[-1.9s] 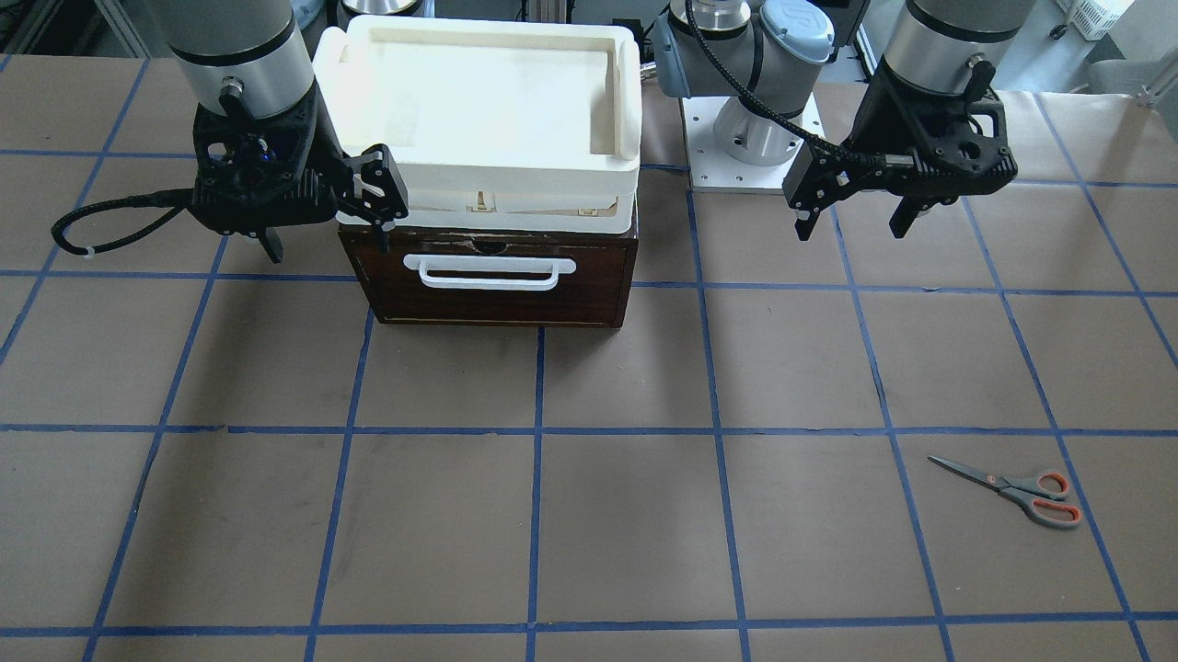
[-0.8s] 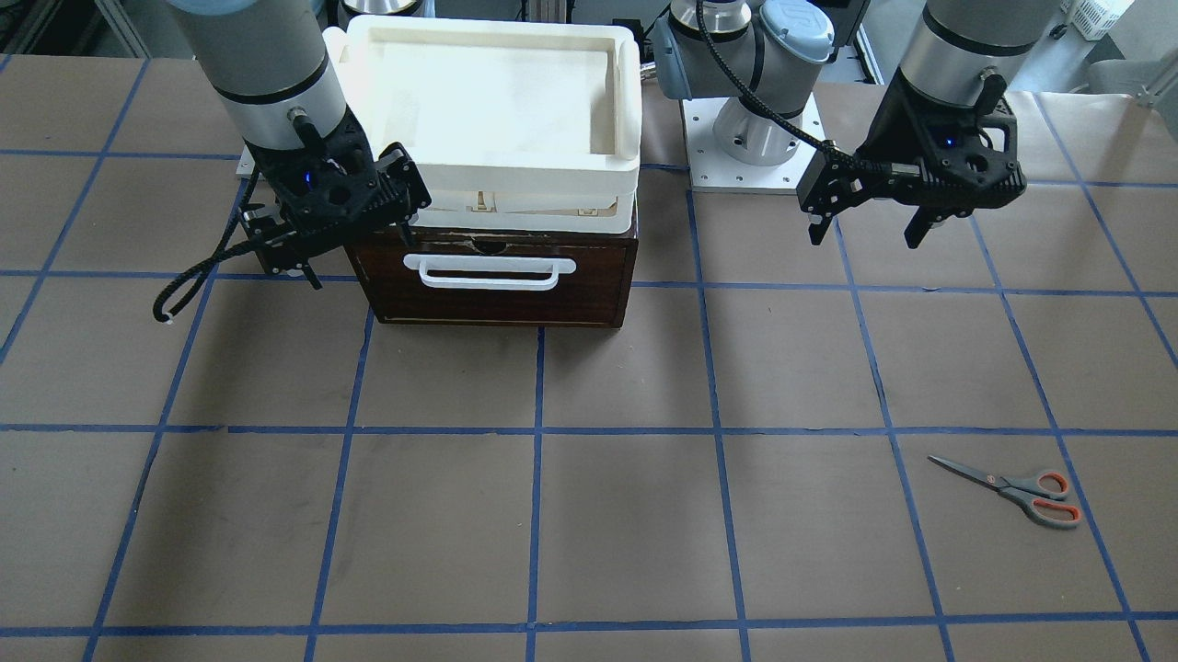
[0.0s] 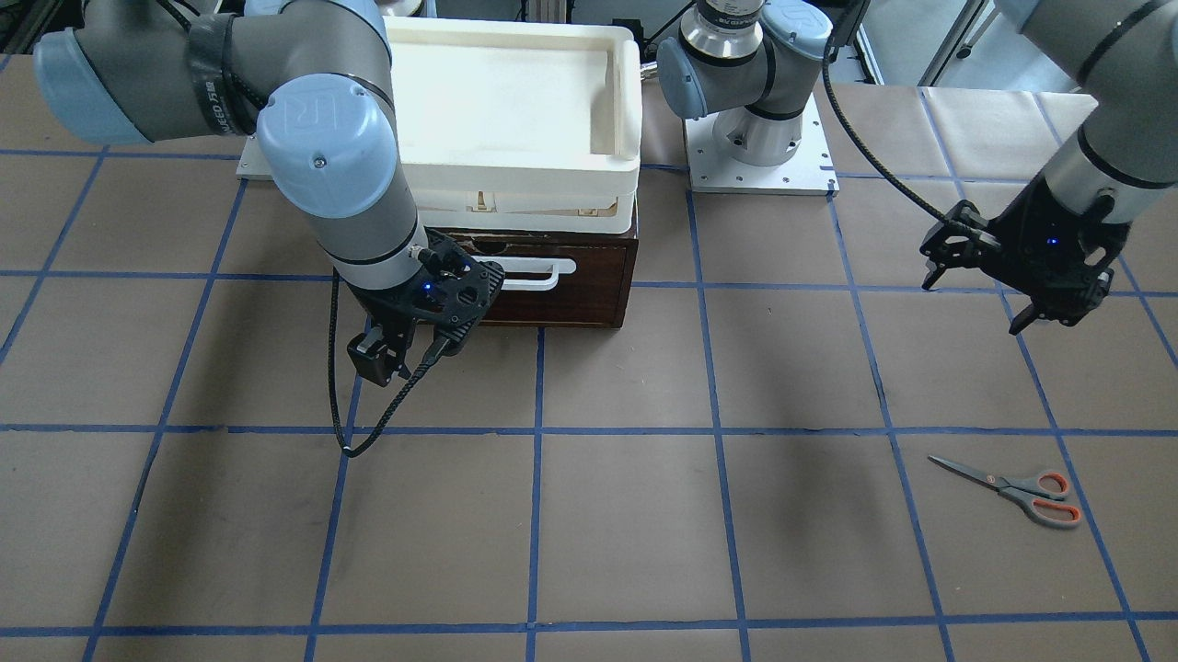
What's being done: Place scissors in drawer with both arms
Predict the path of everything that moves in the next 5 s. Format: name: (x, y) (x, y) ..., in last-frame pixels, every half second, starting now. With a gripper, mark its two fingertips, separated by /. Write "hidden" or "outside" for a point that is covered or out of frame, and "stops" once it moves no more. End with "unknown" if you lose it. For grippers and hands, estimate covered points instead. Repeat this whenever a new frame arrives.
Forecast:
robot's left gripper: (1004, 334)/(925, 294) (1059, 404)/(993, 348) (1066, 463)/(1020, 399) (1046, 504)/(1020, 439) (1027, 524)/(1014, 462) (1012, 526)/(1003, 466) (1015, 521)/(1006, 468) (1013, 523)/(1005, 478) (1006, 515)/(1002, 489) stops
robot's right gripper: (448, 304)/(404, 369) (462, 307)/(426, 373) (454, 290)/(422, 357) (453, 290)/(427, 359) (455, 295)/(434, 365) (443, 293)/(423, 362) (428, 302)/(408, 371) (452, 309)/(439, 379) (468, 288)/(463, 358) (485, 280)/(478, 351) (484, 272)/(477, 342)

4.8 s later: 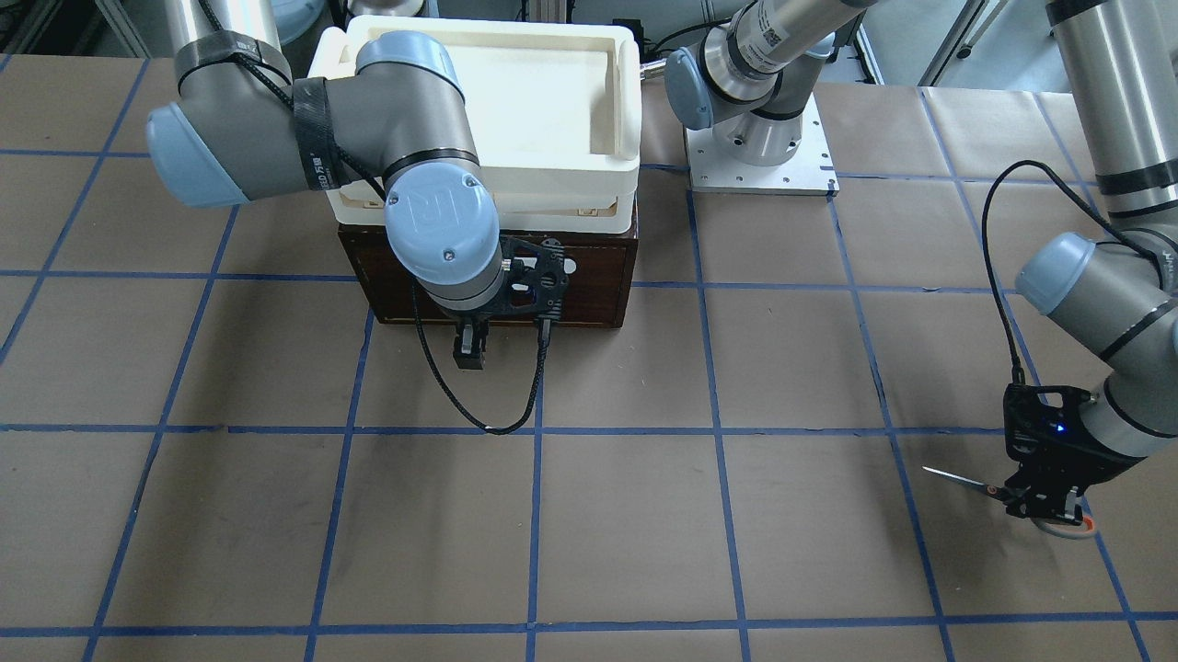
orange-handled scissors: (1025, 502) (1022, 493) (1019, 484) (1004, 476) (987, 469) (978, 471) (969, 473) (961, 474) (957, 474) (951, 471) (944, 466)
wooden drawer with white handle: (493, 239) (493, 239) (493, 239) (493, 239) (493, 240) (493, 246) (492, 252) (491, 261) (488, 278) (486, 296) (484, 314)
robot's left gripper: (1010, 521)/(1006, 498) (1000, 514)/(998, 490) (999, 501)/(998, 476) (983, 485)/(983, 460) (968, 485)/(968, 461) (962, 487)/(962, 462) (953, 491)/(953, 466) (945, 491)/(945, 467) (940, 492)/(940, 468) (932, 489)/(932, 465) (924, 481)/(925, 457)
robot's right gripper: (484, 272)/(477, 343) (483, 270)/(477, 340) (482, 271)/(477, 340) (484, 277)/(479, 345) (484, 281)/(479, 349) (487, 293)/(482, 362) (486, 307)/(481, 376) (487, 331)/(482, 401) (485, 358)/(478, 430) (478, 387)/(469, 460) (477, 415)/(468, 491)

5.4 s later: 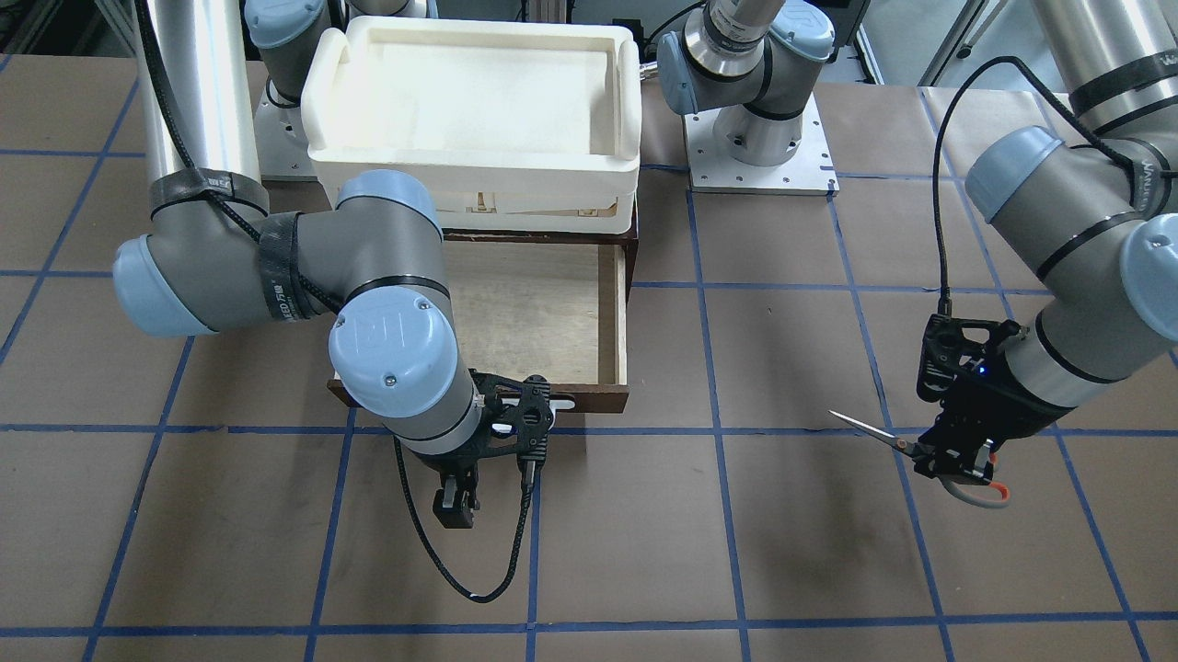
orange-handled scissors: (939, 462) (935, 462) (916, 461) (874, 452) (762, 417) (651, 382) (610, 371) (570, 360) (539, 351) stops
robot's left gripper: (921, 477)/(922, 454) (918, 478)/(919, 454) (914, 477)/(916, 453) (855, 474)/(859, 449) (732, 447)/(740, 424) (627, 400)/(637, 378) (563, 351)/(573, 329) (527, 335)/(537, 313) (511, 336)/(530, 295) (562, 355)/(561, 289) (744, 383)/(668, 324)
robot's right gripper: (478, 424)/(469, 500) (478, 424)/(469, 500) (455, 400)/(442, 481) (364, 334)/(330, 419) (327, 234)/(282, 314) (331, 219)/(262, 289) (334, 232)/(242, 281) (330, 244)/(231, 271) (311, 253)/(209, 262) stops

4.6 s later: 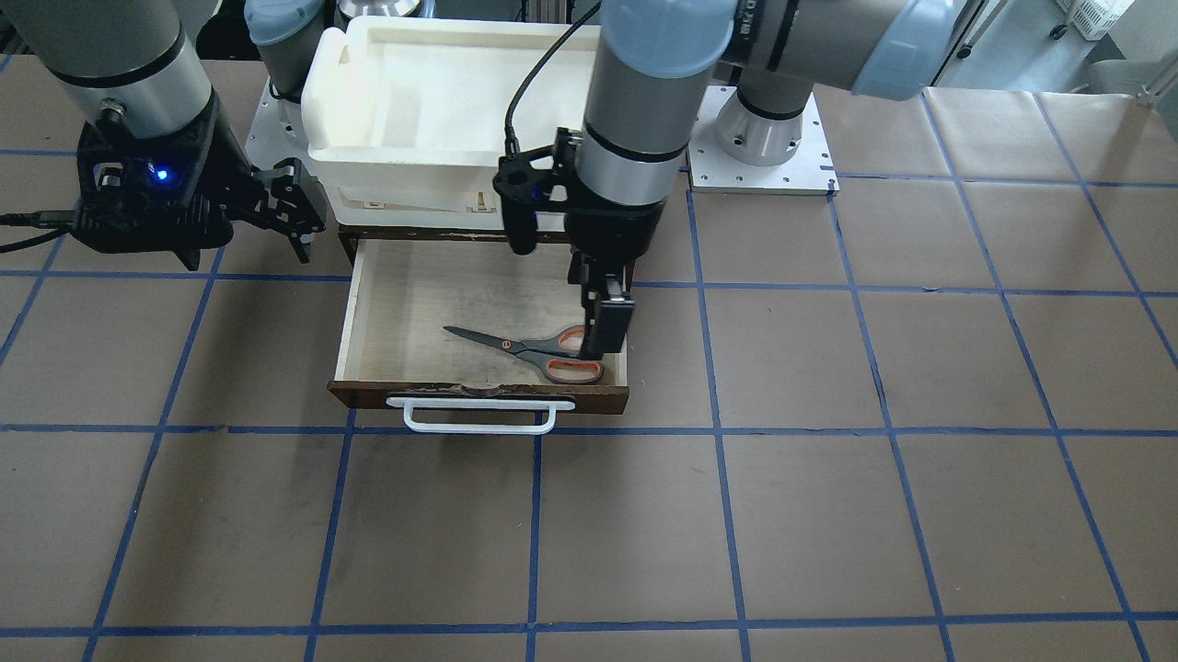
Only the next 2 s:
robot's left gripper: (586, 361)/(573, 293) (766, 383)/(683, 328) (888, 378)/(790, 361) (925, 352)/(837, 352) (926, 323)/(842, 324)

